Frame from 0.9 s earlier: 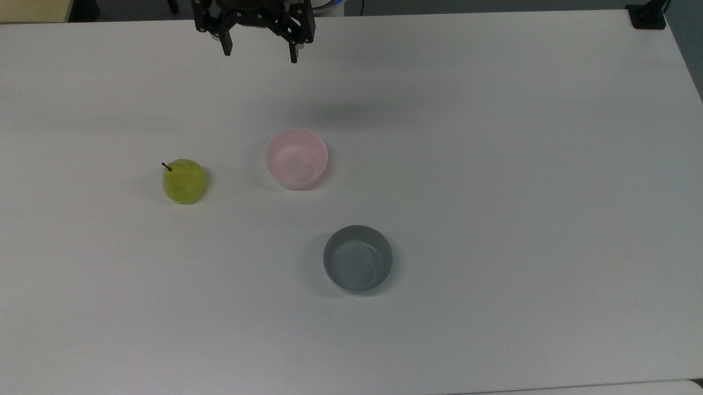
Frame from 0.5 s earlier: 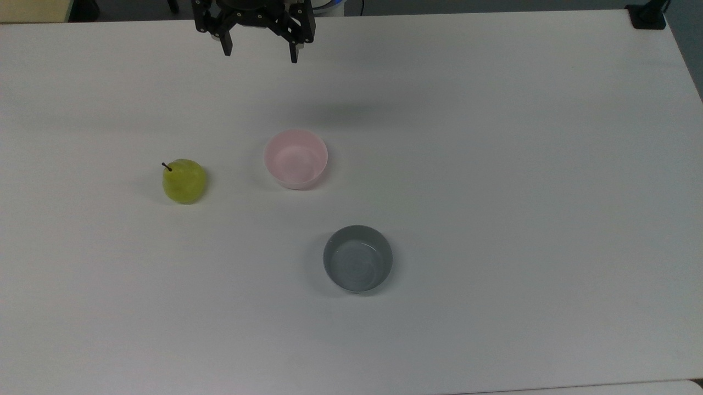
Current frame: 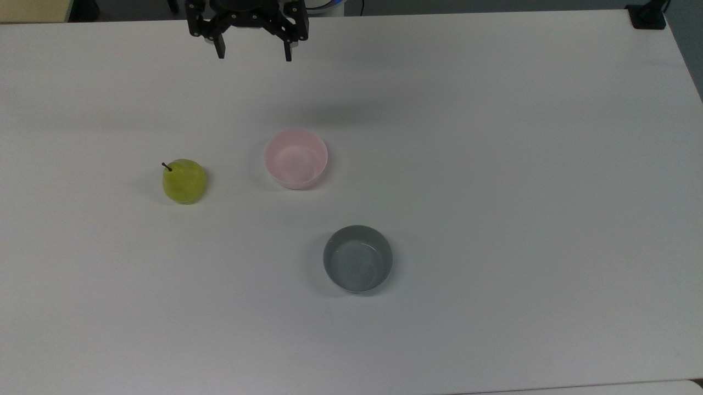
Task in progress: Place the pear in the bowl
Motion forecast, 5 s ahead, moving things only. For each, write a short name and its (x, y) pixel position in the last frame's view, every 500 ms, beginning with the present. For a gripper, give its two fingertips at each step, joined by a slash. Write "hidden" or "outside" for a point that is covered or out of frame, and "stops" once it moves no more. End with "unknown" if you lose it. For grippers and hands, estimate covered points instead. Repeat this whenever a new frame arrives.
green pear: (185, 181) (185, 181) (185, 181) (185, 181) (185, 181) (181, 183) (169, 158) (172, 124) (233, 120) (279, 128) (293, 137)
gripper: (223, 54)/(284, 56) (174, 80)/(232, 80) (160, 124)/(213, 123) (149, 159)/(199, 161) (154, 177)/(202, 179) (161, 184)/(199, 185) (150, 167)/(191, 168) (140, 120)/(186, 121) (209, 122)/(254, 120) (270, 125)/(312, 122) (272, 139)/(311, 135)

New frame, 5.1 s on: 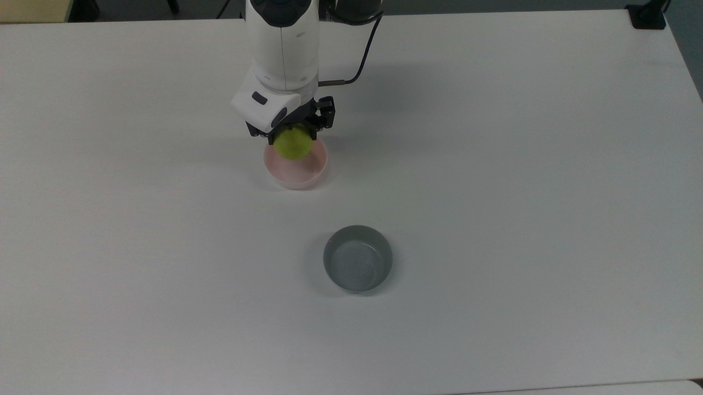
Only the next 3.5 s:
green pear: (293, 139) (294, 147) (294, 152) (295, 155) (293, 149) stops
gripper: (272, 141)/(311, 137) (275, 150)/(312, 145) (275, 156)/(312, 151) (275, 158)/(313, 152) (270, 157)/(316, 151) (262, 146)/(312, 140) (252, 95)/(308, 92) (232, 51)/(293, 51)

